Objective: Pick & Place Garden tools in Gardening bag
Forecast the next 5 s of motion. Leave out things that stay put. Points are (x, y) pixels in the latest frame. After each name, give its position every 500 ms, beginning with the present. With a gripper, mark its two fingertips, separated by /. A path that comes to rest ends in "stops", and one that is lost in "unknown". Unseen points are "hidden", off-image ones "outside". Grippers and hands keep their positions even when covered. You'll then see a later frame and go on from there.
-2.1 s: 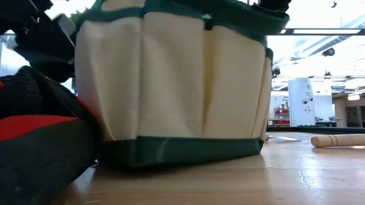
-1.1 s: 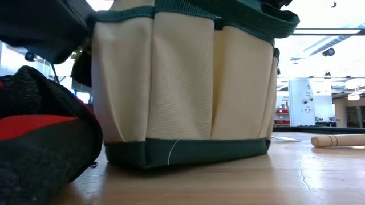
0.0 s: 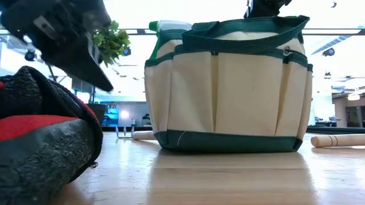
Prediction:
red and black gloves: (39, 136) (39, 136) (39, 135) (37, 135) (31, 143) hidden hidden hidden (166, 1) (190, 1) (201, 2)
robot's left gripper: (110, 89)/(110, 89) (58, 17)/(56, 15) (66, 47)/(9, 2) (60, 120)/outside (5, 118)/outside outside outside outside outside outside outside
robot's right gripper: (237, 37)/(236, 38) (238, 38)/(237, 39) (237, 38)/(237, 38) (237, 38)/(237, 38) (237, 38)/(236, 38) (238, 39)/(238, 39) (228, 31)/(228, 31) (207, 10)/(207, 11) outside outside outside

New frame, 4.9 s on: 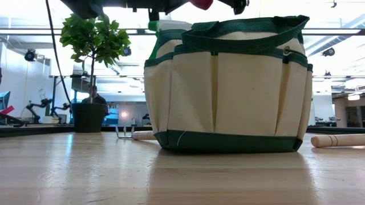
red and black gloves: (201, 2) (204, 2) (205, 2) (214, 2) (233, 2) (248, 4) (246, 14) (237, 26) hidden hidden hidden
robot's left gripper: outside outside outside (193, 5)/outside outside outside (173, 5)/outside (173, 5)/outside (173, 5)/outside (173, 6)/outside (173, 9)/outside
robot's right gripper: outside outside outside outside outside outside outside/(240, 1) (236, 47)/(236, 49) (246, 44)/(243, 55) (259, 32)/(250, 55) outside/(251, 8)

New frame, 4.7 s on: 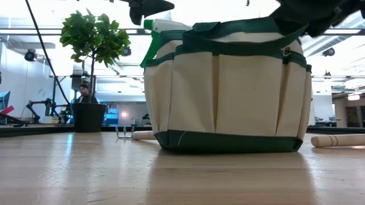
wide trowel with wooden handle: (356, 140) (356, 140) (356, 140) (356, 140) (356, 140) (356, 140) (358, 140) (360, 133) (358, 85) (338, 23) (320, 17)
robot's left gripper: (173, 6)/outside (173, 12)/outside (172, 15)/(177, 3) (172, 15)/(177, 4) (172, 16)/(176, 5) (171, 17)/(176, 6) stops
robot's right gripper: (258, 30)/(246, 53) outside/(277, 19) (364, 59)/(349, 70) outside/(364, 111) (364, 134)/(346, 131) (332, 126)/(321, 127) (333, 147)/(320, 145) (331, 148)/(328, 148) (323, 87)/(321, 89) outside outside

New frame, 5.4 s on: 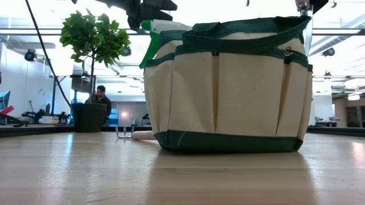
cream and green gardening bag: (228, 87) (228, 87) (229, 85) (232, 84) (236, 85) (240, 86) (243, 87) stops
wide trowel with wooden handle: (306, 11) (300, 17) (290, 29) hidden hidden hidden hidden hidden hidden hidden hidden
white and green spray bottle: (177, 77) (177, 77) (175, 76) (176, 76) (179, 79) (183, 81) (186, 84) stops
robot's left gripper: (171, 19)/(176, 9) (171, 18)/(176, 8) (171, 18)/(176, 8) (171, 18)/(176, 8) (171, 18)/(176, 8) (171, 18)/(176, 8) (171, 20)/(175, 10) (145, 63)/(143, 61) (140, 79)/(138, 85) (167, 77)/(169, 76) (187, 93)/(189, 92)
robot's right gripper: outside outside outside (267, 3)/(265, 6) (263, 34)/(261, 37) (267, 13)/(258, 28) outside outside outside outside outside

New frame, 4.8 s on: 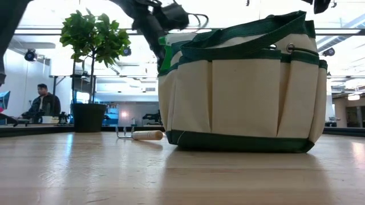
robot's left gripper: (182, 85)/(184, 83) (187, 108)/(189, 108) (191, 122)/(193, 122) (191, 135)/(194, 135) (188, 127)/(188, 127) (188, 98)/(189, 98) (179, 102)/(185, 102) (179, 113)/(185, 112) (179, 124)/(185, 124) (179, 133)/(182, 133) (183, 115)/(185, 115)

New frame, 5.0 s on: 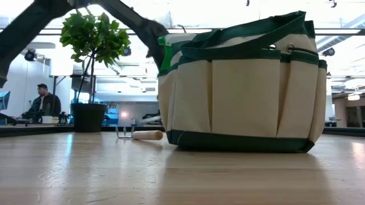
narrow trowel with wooden handle: (170, 115) (169, 59) (154, 16) (135, 2) hidden (172, 12) (174, 28) (177, 45) (171, 55) (169, 64) (169, 73)
robot's left gripper: (183, 115)/(185, 115) (192, 48)/(193, 45) outside outside outside outside outside (186, 5)/outside (176, 12)/(178, 7) (180, 31)/(181, 27) (183, 47)/(185, 43)
robot's right gripper: outside outside outside stops

